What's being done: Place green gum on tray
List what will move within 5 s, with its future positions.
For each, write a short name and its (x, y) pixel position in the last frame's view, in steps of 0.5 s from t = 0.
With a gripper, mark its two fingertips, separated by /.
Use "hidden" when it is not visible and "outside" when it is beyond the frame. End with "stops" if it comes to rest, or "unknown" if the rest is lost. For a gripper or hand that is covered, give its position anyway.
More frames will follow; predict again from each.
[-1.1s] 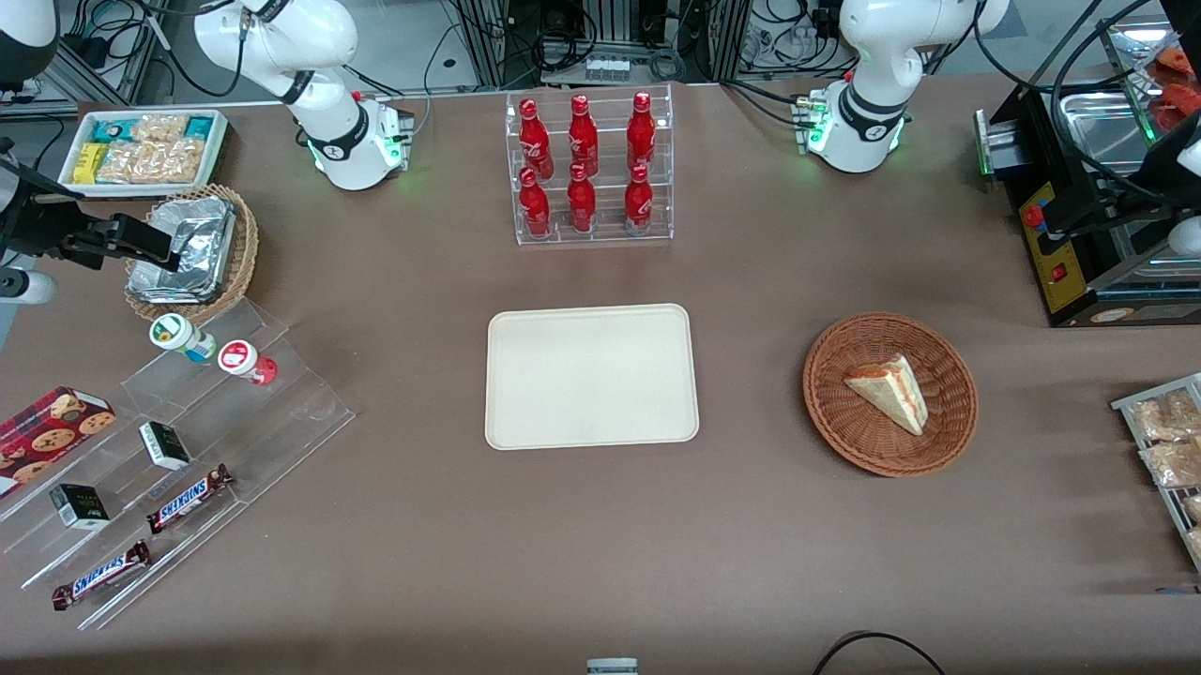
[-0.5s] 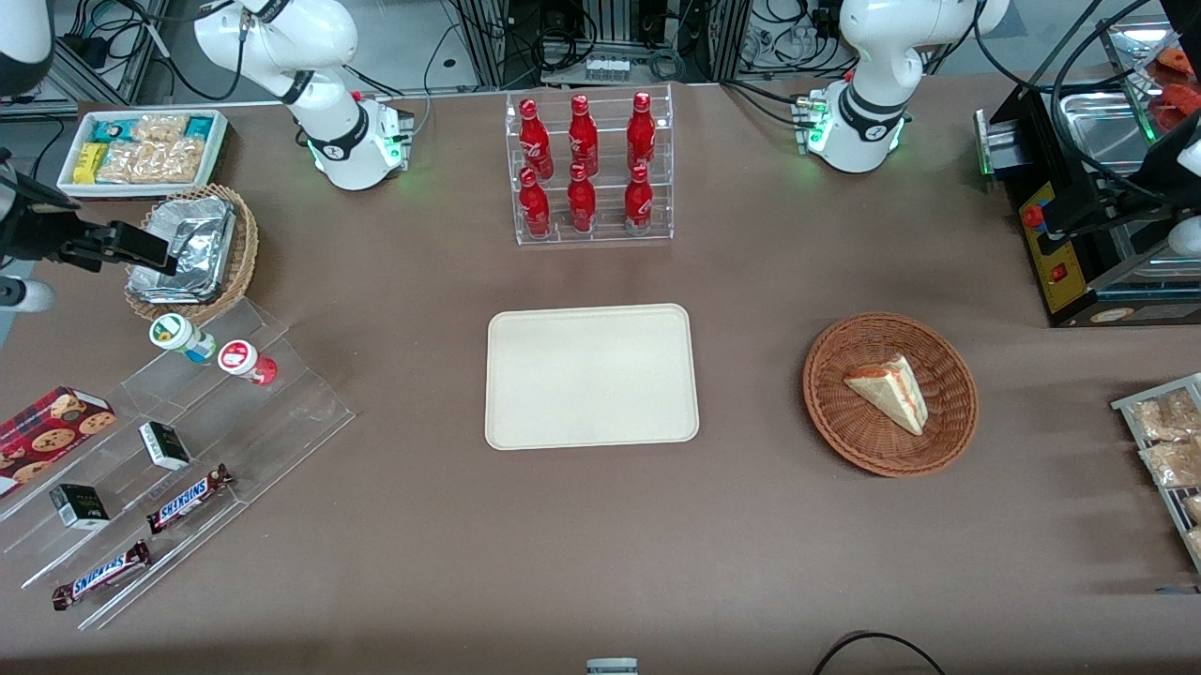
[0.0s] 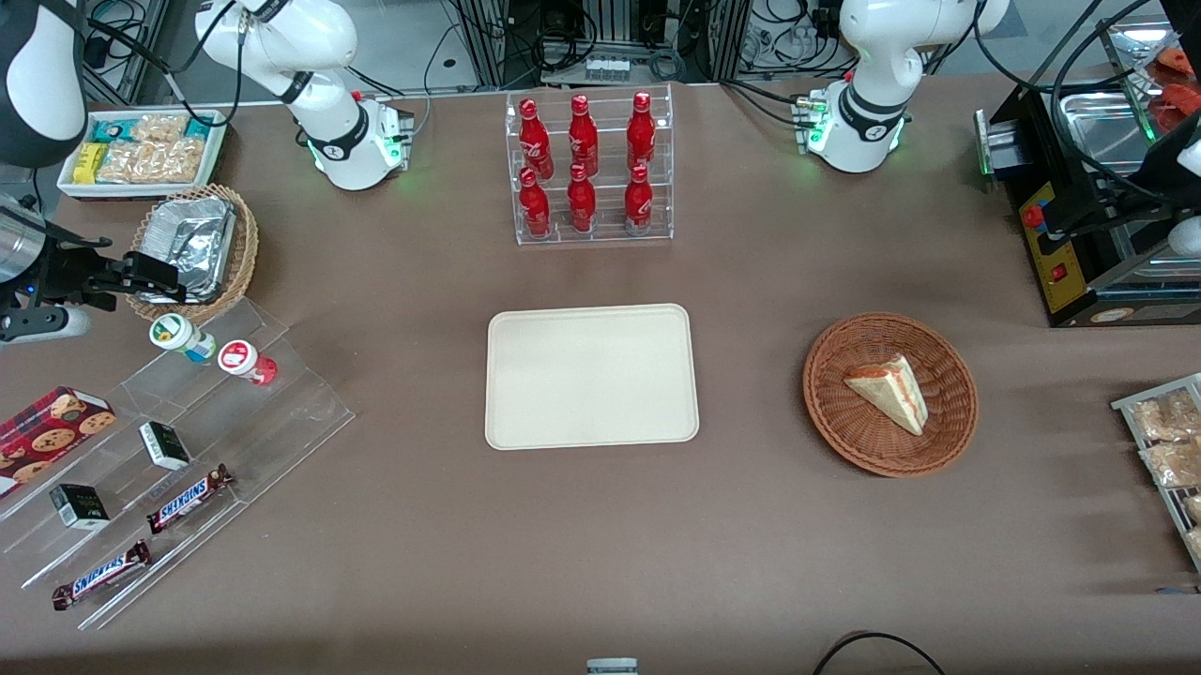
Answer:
green gum bottle: (182, 337) (182, 337) (182, 337) (182, 337) (182, 337) (170, 334) (205, 322) (319, 309) (398, 300) hidden hidden
gripper: (119, 305)/(183, 296) (115, 330)/(177, 304) (126, 342)/(184, 316) (142, 345)/(196, 320) (149, 345)/(201, 321) (158, 347)/(192, 331) (112, 323)/(149, 303) (239, 303)/(278, 288) (434, 305)/(472, 302) (539, 352)/(571, 354) (560, 357)/(591, 358)

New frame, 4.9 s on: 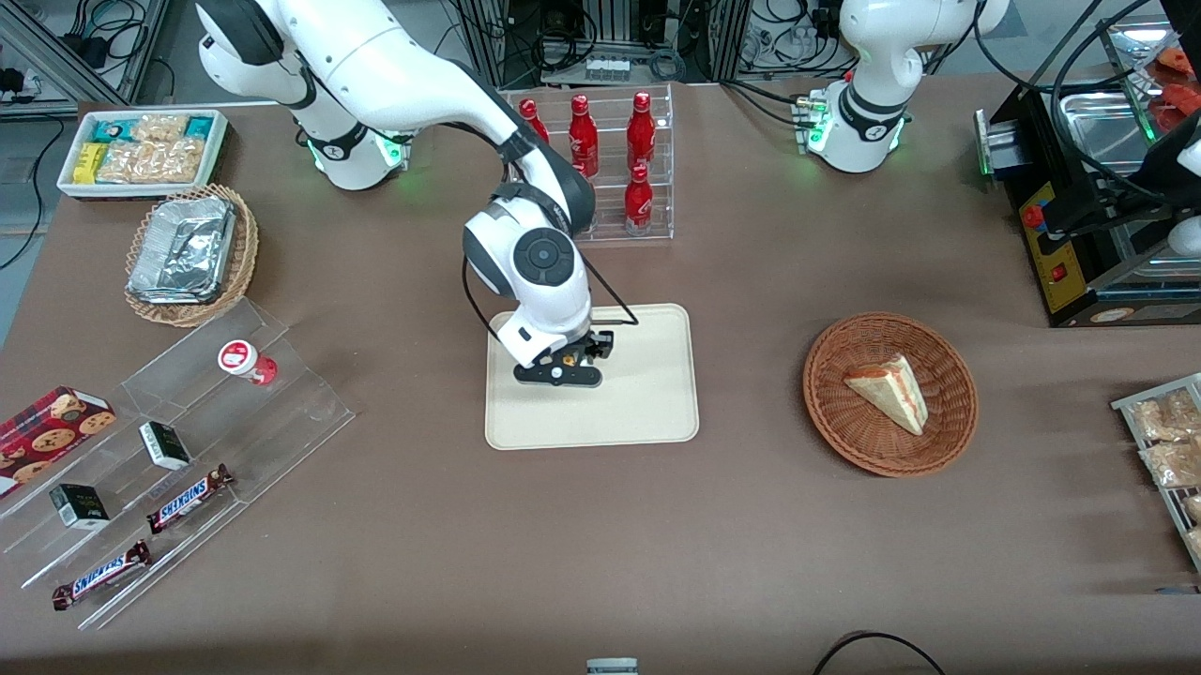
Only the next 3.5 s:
gripper: (558, 357)/(589, 359) (575, 357)/(605, 357) (568, 358)/(610, 360) (545, 348)/(597, 350) (443, 296)/(505, 294) (295, 255)/(361, 252) (172, 273)/(240, 275) (109, 275)/(176, 282)

